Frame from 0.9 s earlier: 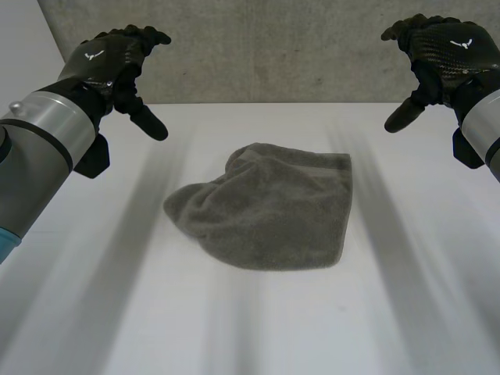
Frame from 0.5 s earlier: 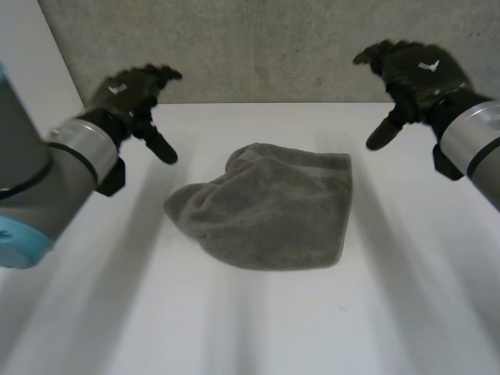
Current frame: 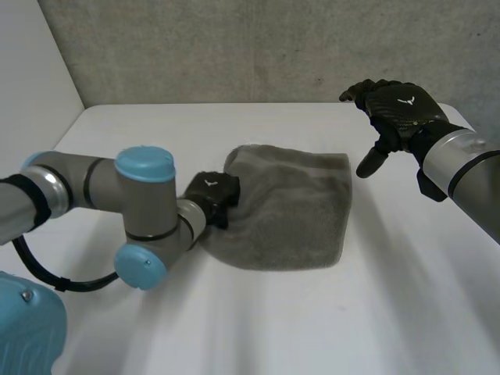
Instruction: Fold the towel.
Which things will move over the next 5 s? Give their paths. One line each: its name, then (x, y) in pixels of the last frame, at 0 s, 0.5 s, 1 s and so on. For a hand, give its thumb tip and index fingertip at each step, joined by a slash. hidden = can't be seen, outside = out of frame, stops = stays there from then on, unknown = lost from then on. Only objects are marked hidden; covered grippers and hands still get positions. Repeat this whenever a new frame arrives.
grey towel: (275, 209) (290, 252) (306, 295) (313, 297) (318, 289) (328, 288) (333, 282) (333, 257) (325, 143) (293, 148) (267, 200)
left hand: (223, 226)/(235, 202) (204, 246)/(226, 195) (184, 266)/(216, 187) (187, 286)/(221, 205) (197, 306)/(230, 228) (210, 307)/(238, 244) (210, 295)/(228, 261) (211, 273)/(226, 244) (178, 162)/(188, 135) (171, 176)/(179, 154) (175, 235)/(186, 217)
right hand: (361, 174)/(340, 98) (345, 199)/(307, 130) (330, 225)/(274, 161) (336, 203)/(293, 155) (348, 169)/(324, 139) (397, 201)/(375, 175) (422, 193)/(401, 165) (425, 171)/(405, 145) (429, 89)/(412, 63) (414, 152)/(393, 111) (406, 250)/(376, 196)

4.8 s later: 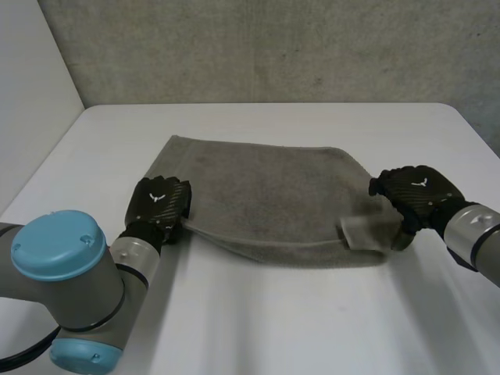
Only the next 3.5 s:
grey towel: (265, 199) (270, 201) (275, 203) (279, 205) stops
left hand: (176, 234)/(186, 216) (175, 236)/(185, 218) (174, 237)/(184, 219) (173, 237)/(183, 219) (172, 233)/(182, 214) (171, 228)/(180, 209) (170, 224)/(179, 204) (167, 221)/(177, 201)
right hand: (398, 247)/(372, 192) (417, 254)/(383, 202) (437, 262)/(395, 212) (444, 269)/(397, 221) (400, 275)/(363, 229) (356, 280)/(329, 237) (331, 281)/(312, 243) (383, 267)/(367, 240)

